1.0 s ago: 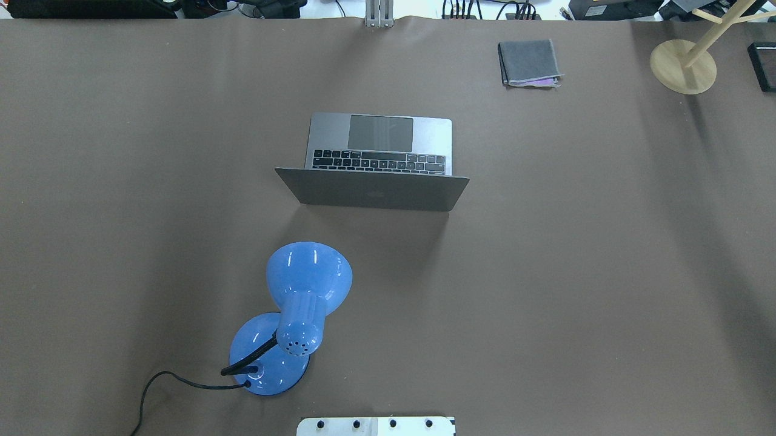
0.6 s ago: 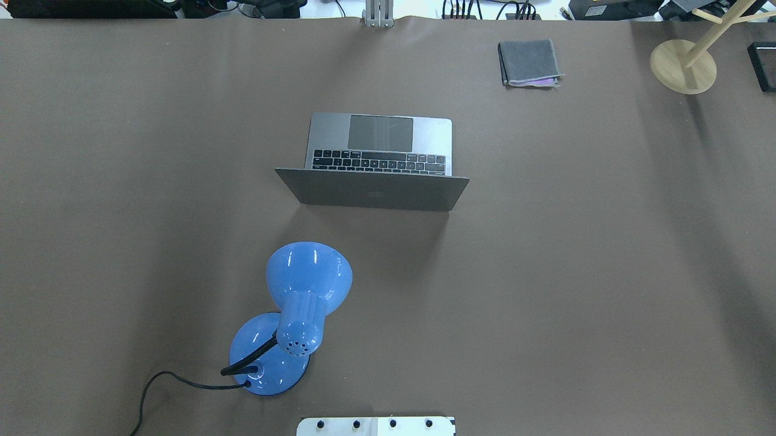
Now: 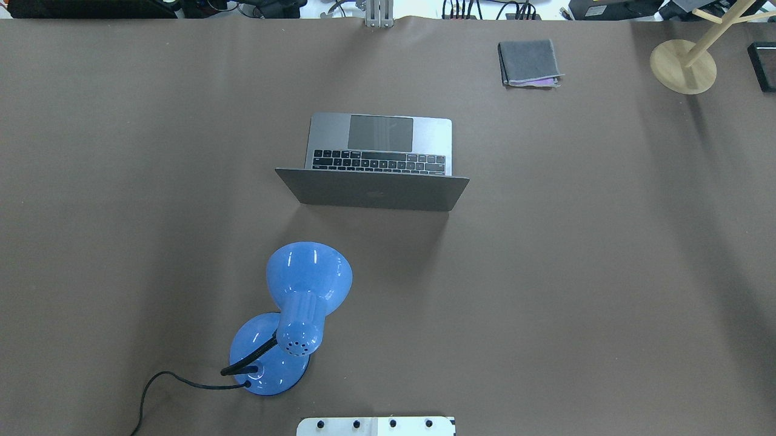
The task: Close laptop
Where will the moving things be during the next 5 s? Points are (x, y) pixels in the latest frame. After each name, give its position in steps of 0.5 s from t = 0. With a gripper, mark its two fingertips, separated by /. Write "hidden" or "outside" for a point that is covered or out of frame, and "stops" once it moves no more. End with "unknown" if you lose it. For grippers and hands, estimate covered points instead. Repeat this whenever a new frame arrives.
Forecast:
robot's left gripper: outside outside outside outside outside outside/(50, 189) (189, 227)/(202, 224) (274, 221)/(274, 221) (294, 206)/(294, 206) (302, 186)/(302, 186) (300, 149)/(300, 149)
robot's right gripper: outside outside outside outside (741, 178)/outside (622, 202)/(669, 206) (539, 238)/(543, 239) (484, 237)/(484, 237) (461, 213)/(461, 213) (454, 178)/(454, 178) (446, 142)/(446, 142)

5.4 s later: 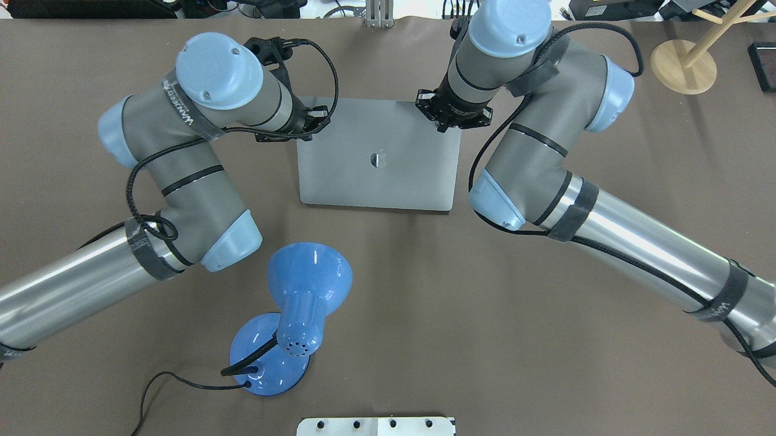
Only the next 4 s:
robot's left gripper: (308, 135)/(308, 135) (321, 132)/(321, 132) (327, 128)/(327, 128) (280, 118)/(280, 118) (109, 146)/(109, 146) outside outside outside outside
robot's right gripper: (441, 127)/(441, 127) (434, 127)/(434, 127) (430, 128)/(430, 128) (497, 99)/(497, 99) (682, 106)/(682, 106) outside outside outside outside

